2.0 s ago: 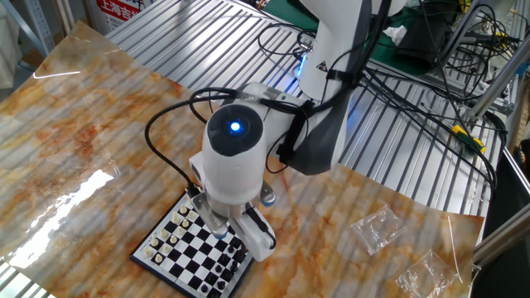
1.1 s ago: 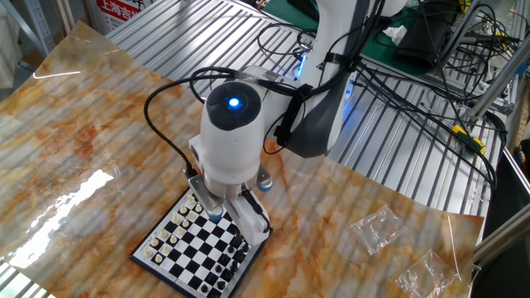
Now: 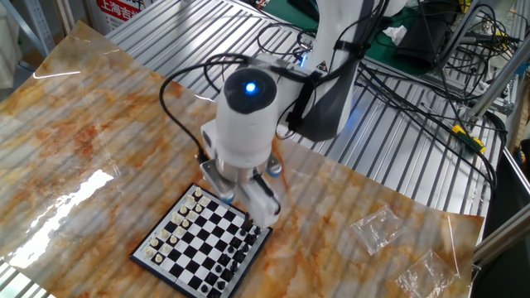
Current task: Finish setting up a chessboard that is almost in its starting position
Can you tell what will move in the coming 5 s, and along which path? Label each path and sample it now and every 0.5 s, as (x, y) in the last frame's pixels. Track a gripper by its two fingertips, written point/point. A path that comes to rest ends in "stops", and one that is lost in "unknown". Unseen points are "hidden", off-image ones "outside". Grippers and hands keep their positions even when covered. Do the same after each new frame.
gripper: (224, 194)/(245, 225) (222, 172)/(246, 199) (215, 165)/(239, 190) (211, 162)/(235, 186) (212, 162)/(234, 187) (211, 158)/(233, 183) (210, 151)/(234, 175) (209, 152)/(232, 174) (201, 152)/(225, 173) (202, 155)/(225, 175) (200, 157)/(224, 177)

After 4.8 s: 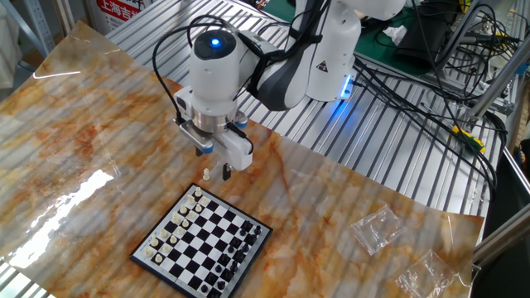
gripper: (201, 157)/(225, 177) (199, 158)/(223, 178) (199, 160)/(223, 179) (197, 161)/(221, 181) (195, 162)/(219, 182) (195, 162)/(219, 182) (195, 162)/(219, 182) (195, 162)/(219, 182) (207, 168)/(207, 168) (208, 167)/(208, 168) (203, 167)/(203, 167)

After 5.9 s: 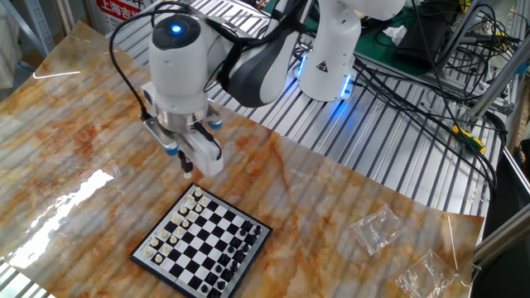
white chess piece: (187, 173) (183, 177) (180, 180) (180, 180) (176, 184) (172, 192) (169, 202) (167, 211) (166, 216) stops
gripper: (186, 170)/(186, 170) (178, 176)/(178, 176) (179, 176)/(179, 176) (180, 176)/(180, 176) (174, 181)/(174, 181) (171, 187)/(171, 187) (168, 199)/(168, 199) (165, 208)/(165, 208) (166, 213)/(166, 213) stops

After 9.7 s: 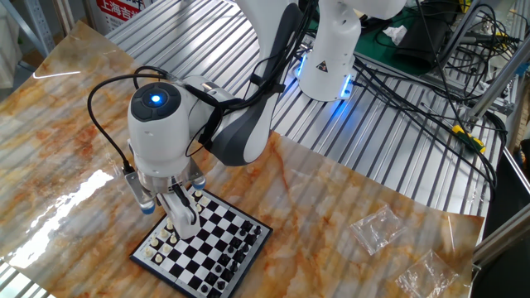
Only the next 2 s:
gripper: (170, 220)/(170, 220) (162, 205)/(179, 235) (169, 195)/(187, 225) (184, 180)/(208, 207) (192, 175)/(218, 201)

